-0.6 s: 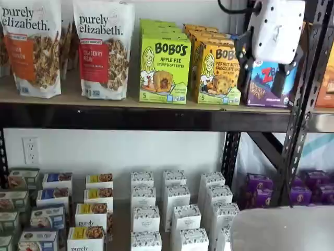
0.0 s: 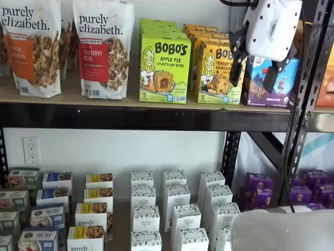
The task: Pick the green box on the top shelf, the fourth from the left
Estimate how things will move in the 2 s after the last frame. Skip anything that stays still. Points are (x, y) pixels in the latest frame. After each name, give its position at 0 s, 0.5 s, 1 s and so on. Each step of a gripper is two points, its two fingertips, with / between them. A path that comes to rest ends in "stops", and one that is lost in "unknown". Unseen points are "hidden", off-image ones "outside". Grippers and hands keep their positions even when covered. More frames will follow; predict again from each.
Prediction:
white robot gripper with black fingers: (234, 86)/(269, 92) (221, 76)/(255, 82) (207, 67)/(241, 73) (197, 60)/(231, 65) (188, 53)/(221, 57)

